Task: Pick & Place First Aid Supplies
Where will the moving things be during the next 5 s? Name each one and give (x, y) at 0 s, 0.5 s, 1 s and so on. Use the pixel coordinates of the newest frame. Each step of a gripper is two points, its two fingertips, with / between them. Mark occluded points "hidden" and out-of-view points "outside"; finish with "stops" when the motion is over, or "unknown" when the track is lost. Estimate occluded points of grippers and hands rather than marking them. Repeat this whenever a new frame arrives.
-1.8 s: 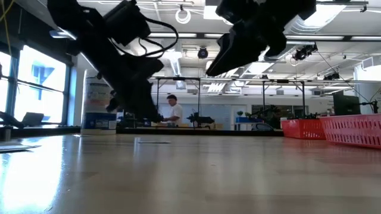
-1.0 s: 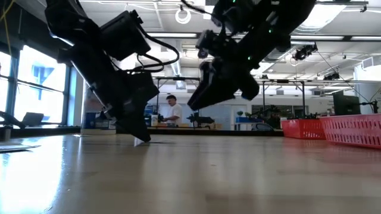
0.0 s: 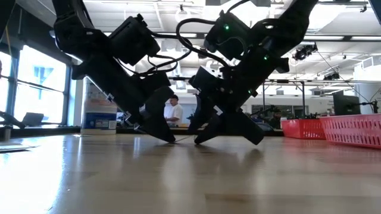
flat bandage packet: (185, 138) (186, 140) (185, 141) (183, 141) (191, 138) (251, 112) (296, 109) hidden hidden hidden hidden
robot's left gripper: (162, 150)/(162, 150) (162, 150)/(162, 150) (162, 150)/(162, 150) (164, 149)/(164, 149) (151, 115)/(151, 115) (151, 98)/(151, 98) (151, 99)/(151, 99) (152, 100)/(152, 100) (151, 98)/(151, 98) (123, 94)/(123, 94) (94, 124)/(94, 124)
robot's right gripper: (195, 143)/(189, 134) (195, 145)/(190, 137) (199, 144)/(196, 138) (198, 152)/(198, 147) (198, 152)/(198, 152) (258, 105)/(258, 105) (306, 107)/(306, 107) (313, 129)/(313, 129) (314, 127)/(316, 122) (290, 98)/(292, 96) (254, 95)/(256, 95)

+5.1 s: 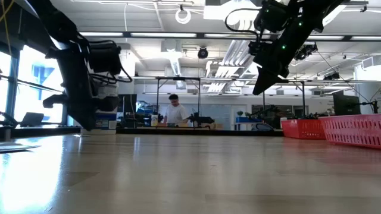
small white sachet: (81, 136) (95, 136) (122, 138) (132, 138) (137, 138) (160, 140) (173, 141) stops
robot's left gripper: (92, 127)/(92, 127) (100, 135)/(100, 135) (129, 134)/(129, 134) (133, 121)/(133, 121) (124, 135)/(124, 135) (162, 137)/(162, 137) (171, 132)/(171, 132) (163, 95)/(163, 95) (155, 102)/(155, 102) (151, 105)/(151, 105) (146, 109)/(146, 109)
robot's right gripper: (254, 95)/(256, 95) (252, 93)/(254, 94) (236, 81)/(238, 82) (235, 78)/(236, 80) (227, 69)/(228, 71) (222, 69)/(220, 70) (200, 90)/(197, 90) (203, 91)/(197, 90) (206, 123)/(200, 121) (186, 142)/(180, 138) (183, 151)/(181, 148)

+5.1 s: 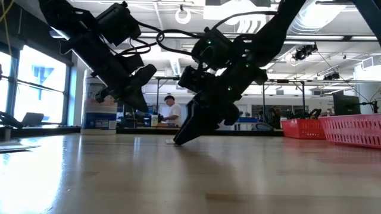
small white sachet: (174, 141) (170, 141) (171, 141) (181, 142) (184, 142) (182, 139) (180, 135) (213, 123) (271, 104) hidden hidden
robot's right gripper: (185, 156)/(182, 153) (187, 163)/(186, 161) (185, 160)/(185, 160) (188, 132)/(188, 132) (181, 125)/(183, 125) (179, 146)/(183, 144) (185, 150)/(186, 149) (190, 122)/(190, 122) (288, 86)/(288, 86) (312, 113)/(313, 112) (300, 106)/(301, 102)

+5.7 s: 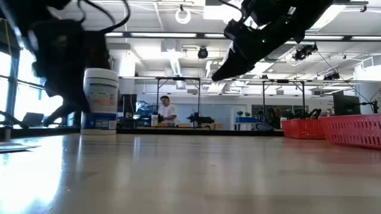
white square packet: (13, 147) (56, 146) (99, 145) (133, 144) (134, 144) (135, 144) (135, 144) (138, 143) (144, 141) (164, 131) (241, 83)
robot's left gripper: (89, 110)/(89, 110) (1, 128)/(3, 124) (54, 145)/(55, 143) (137, 134)/(139, 132) (123, 87)/(126, 86) (98, 95)/(102, 96) (95, 100)/(98, 101) stops
robot's right gripper: (212, 80)/(213, 80) (211, 79)/(212, 80) (208, 73)/(208, 73) (207, 58)/(205, 59) (159, 85)/(157, 86) (130, 144)/(128, 141) (128, 141)/(128, 138) (140, 155)/(139, 151) (151, 163)/(152, 161) (154, 137)/(154, 137) (234, 83)/(234, 83)

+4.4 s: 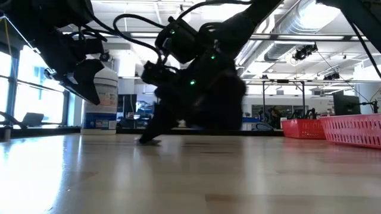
white square packet: (148, 141) (226, 92) hidden hidden hidden hidden hidden hidden hidden hidden hidden
robot's left gripper: (96, 100)/(99, 101) (96, 100)/(100, 101) (103, 96)/(108, 96) (112, 89)/(117, 89) (112, 89)/(117, 89) (112, 90)/(117, 90) (112, 92)/(116, 92) stops
robot's right gripper: (150, 147)/(150, 147) (211, 89)/(211, 89) (309, 84)/(309, 84) (355, 114)/(355, 114) (324, 89)/(328, 89) (310, 102)/(310, 100) (315, 119)/(314, 117) (312, 124)/(311, 124) (315, 133)/(314, 133) (316, 134)/(314, 133) (318, 120)/(317, 119)

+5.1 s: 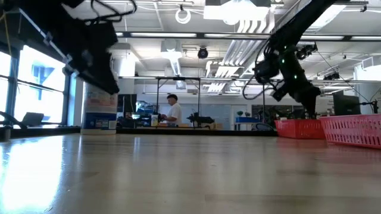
white square packet: hidden hidden hidden (129, 148) (146, 147) (167, 146) (168, 146) (167, 145) (169, 144) (176, 142) (181, 143)
robot's left gripper: (114, 91)/(118, 90) (24, 63)/(20, 51) outside (74, 144)/(74, 143) (149, 137)/(152, 137) (147, 130)/(150, 129) (146, 68)/(150, 67) (141, 74)/(145, 74) stops
robot's right gripper: (317, 114)/(316, 113) (257, 84)/(256, 84) (229, 62)/(228, 62) (220, 51)/(218, 52) (190, 117)/(183, 113) (177, 154)/(170, 147) (183, 161)/(177, 152) (187, 160)/(188, 153) (186, 168)/(187, 165) (183, 152)/(183, 152) (187, 117)/(187, 117)

